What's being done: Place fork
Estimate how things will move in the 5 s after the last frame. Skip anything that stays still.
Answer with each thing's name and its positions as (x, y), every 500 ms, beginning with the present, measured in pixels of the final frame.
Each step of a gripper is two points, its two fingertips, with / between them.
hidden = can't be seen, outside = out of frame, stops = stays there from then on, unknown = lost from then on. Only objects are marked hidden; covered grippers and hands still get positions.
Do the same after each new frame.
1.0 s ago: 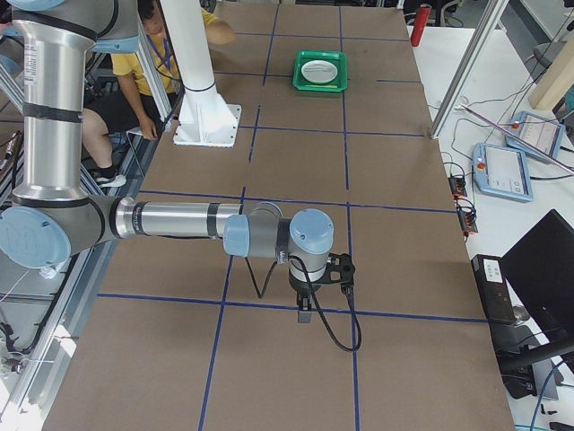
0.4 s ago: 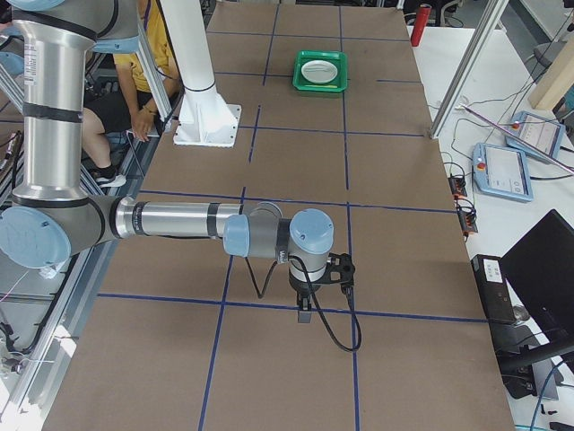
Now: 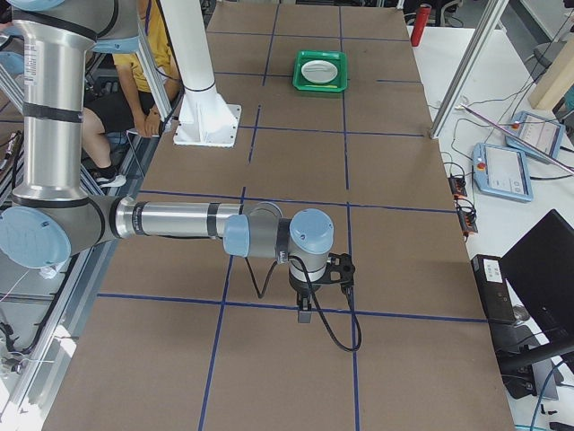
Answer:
right gripper: outside outside outside outside (321, 59)/(321, 57) (320, 68)/(320, 65) (320, 71)/(320, 69) (319, 70)/(319, 68) (319, 69)/(319, 67) (319, 65)/(319, 63) (319, 61)/(319, 58)

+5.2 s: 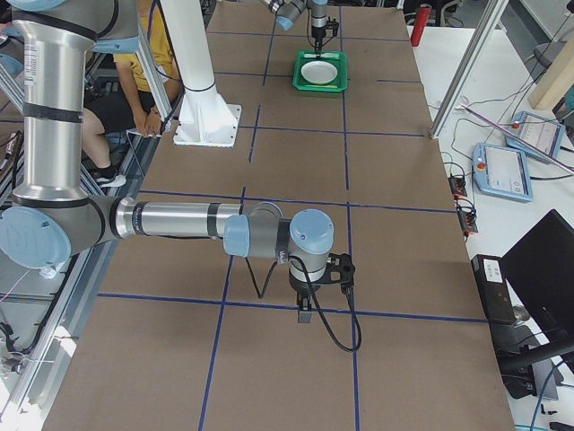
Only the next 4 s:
right gripper: (318, 59)/(318, 57) (324, 51)/(324, 49) (329, 44)/(329, 41) outside outside outside outside outside outside

